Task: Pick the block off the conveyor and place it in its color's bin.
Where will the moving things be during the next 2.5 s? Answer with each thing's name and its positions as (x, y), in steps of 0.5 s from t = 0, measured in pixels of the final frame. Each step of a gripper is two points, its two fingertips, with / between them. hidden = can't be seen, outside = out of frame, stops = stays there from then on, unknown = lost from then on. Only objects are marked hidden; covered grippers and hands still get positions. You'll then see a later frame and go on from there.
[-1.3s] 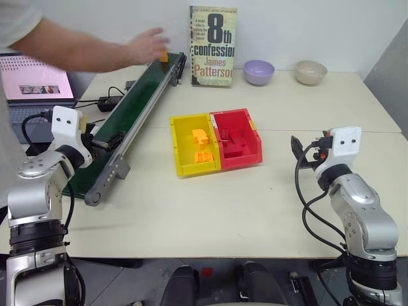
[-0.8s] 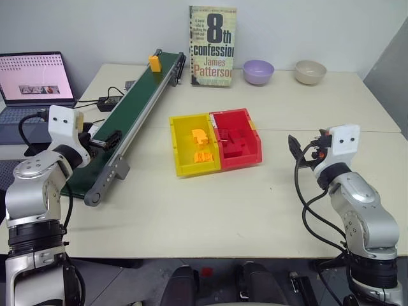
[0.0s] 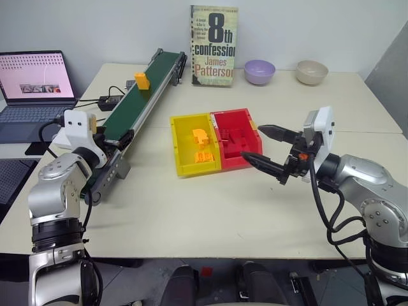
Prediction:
yellow-orange toy block: (142, 81) (131, 94) (119, 110) (102, 125) (115, 127) (165, 119)
left gripper: (105, 128)/(132, 131) (107, 128)/(134, 130) (106, 126)/(133, 128) (97, 128)/(118, 130) (113, 126)/(129, 129) (164, 117)/(178, 125)
right gripper: (242, 153)/(258, 128) (238, 158)/(254, 130) (238, 161)/(253, 132) (239, 158)/(254, 128) (238, 156)/(255, 128) (240, 165)/(259, 140)

